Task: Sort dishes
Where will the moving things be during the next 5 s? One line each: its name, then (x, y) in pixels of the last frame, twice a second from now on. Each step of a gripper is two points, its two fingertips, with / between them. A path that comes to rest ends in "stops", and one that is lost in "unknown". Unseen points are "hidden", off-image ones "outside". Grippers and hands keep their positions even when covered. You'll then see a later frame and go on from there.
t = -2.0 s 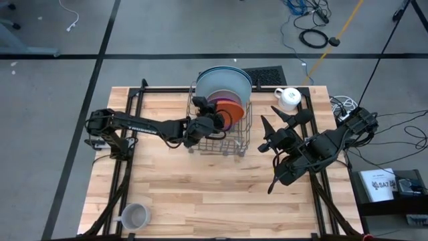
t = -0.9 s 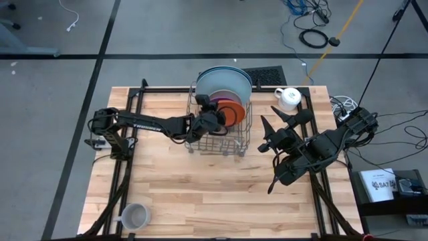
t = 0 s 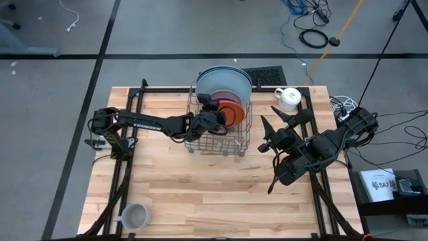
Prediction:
orange plate: (226, 114) (226, 116) (227, 118) (227, 119) (227, 120) (227, 119) (227, 120) (226, 119) (225, 119) (221, 120) (220, 121)
robot's left gripper: (219, 101)/(219, 101) (219, 105)/(219, 105) (219, 110)/(219, 110) (219, 111)/(219, 112) (217, 108)/(219, 112) (215, 102)/(217, 108) (216, 105)/(218, 111) (213, 103)/(216, 109) (211, 102)/(215, 107) (213, 104)/(217, 109) (214, 107)/(219, 113)

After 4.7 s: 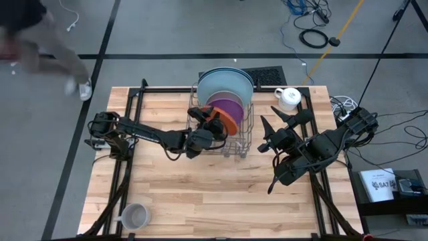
orange plate: (219, 120) (221, 122) (222, 123) (220, 125) (218, 127) (216, 128) (215, 130) (218, 131) (221, 131) (223, 113) (220, 116)
robot's left gripper: (214, 106)/(219, 111) (213, 107)/(218, 112) (215, 108)/(216, 109) (215, 108)/(216, 109) (215, 108)/(216, 109) (204, 107)/(204, 107) (195, 107)/(195, 108) stops
robot's right gripper: (262, 115)/(271, 107) (262, 115)/(271, 107) (247, 128)/(252, 118) (236, 117)/(239, 108) (234, 118)/(234, 108) (231, 122)/(231, 114) (227, 119)/(227, 112) (225, 118)/(225, 114) (226, 113)/(226, 112) (234, 96)/(234, 96) (232, 104)/(232, 104)

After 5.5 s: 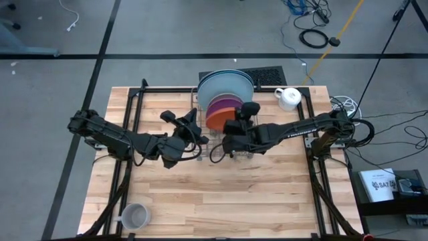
robot's right gripper: (236, 107)/(236, 107) (237, 108)/(237, 108) (234, 111)/(234, 111) (233, 110)/(233, 110) (234, 107)/(234, 107) (237, 110)/(237, 109) (237, 111)/(237, 111) (234, 114)/(234, 114) (233, 117)/(234, 116) stops

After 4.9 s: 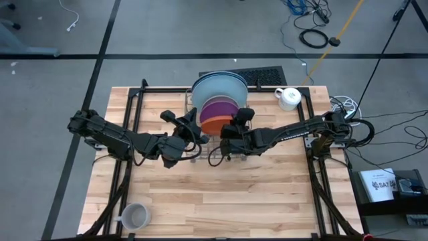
orange plate: (219, 126) (219, 125) (219, 125) (219, 125) (219, 125) (218, 126) (217, 123) (217, 119) (217, 121) (218, 120) (219, 116)
robot's left gripper: (195, 107)/(196, 108) (195, 107)/(196, 108) (195, 107)/(196, 108) (195, 107)/(196, 108) (207, 113)/(207, 114) (208, 115)/(208, 115) (207, 112)/(207, 112) stops
robot's right gripper: (231, 119)/(232, 115) (230, 116)/(231, 113) (231, 114)/(230, 111) (230, 116)/(228, 113) (228, 117)/(227, 115) (226, 120)/(226, 117) (226, 118)/(226, 118) (227, 114)/(227, 114) (226, 115)/(226, 114) (229, 111)/(229, 111) (232, 106)/(232, 106)

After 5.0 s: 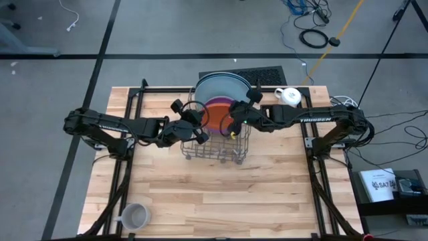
orange plate: (219, 116) (219, 120) (219, 123) (219, 125) (219, 127) (219, 131) (220, 127) (220, 123) (220, 122) (220, 126) (219, 127)
purple plate: (221, 115) (221, 115) (221, 114) (221, 113) (222, 111) (222, 111) (222, 110) (223, 107) stops
small gray plate: (221, 113) (221, 113) (221, 113) (222, 111) (222, 110) (222, 110) (222, 108) (223, 105) stops
large blue plate: (223, 99) (223, 99) (223, 99) (223, 97) (223, 96) (223, 96) (223, 94) (223, 91) stops
large blue plate: (223, 96) (223, 96) (223, 96) (224, 94) (224, 92) (224, 92) (224, 91) (223, 88) stops
robot's right gripper: (232, 106)/(232, 106) (232, 106)/(232, 106) (230, 110)/(230, 109) (223, 108)/(223, 108) (232, 115)/(232, 115) (230, 120)/(230, 120) (229, 114)/(229, 114) (230, 107)/(230, 106) (230, 107)/(231, 107) (228, 113)/(230, 108) (228, 109)/(231, 103)

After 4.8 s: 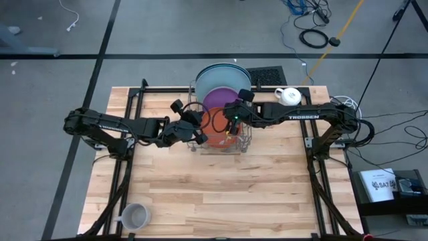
orange plate: (219, 127) (219, 127) (220, 127) (220, 127) (220, 127) (224, 114) (224, 111) (226, 113) (228, 114) stops
robot's left gripper: (203, 111)/(204, 112) (202, 115)/(202, 115) (208, 109)/(208, 109) (211, 107)/(212, 112) (211, 109)/(211, 112) (217, 96)/(217, 96) (215, 96)/(215, 96) (217, 103)/(217, 103) (220, 110)/(220, 111) (219, 109)/(221, 112) (216, 105)/(219, 112)
robot's right gripper: (228, 111)/(230, 106) (230, 107)/(232, 101) (246, 108)/(248, 101) (249, 111)/(251, 104) (249, 112)/(251, 105) (249, 112)/(251, 105) (249, 112)/(251, 105) (248, 111)/(250, 105) (248, 111)/(250, 105) (248, 111)/(250, 105) (244, 119)/(245, 113)

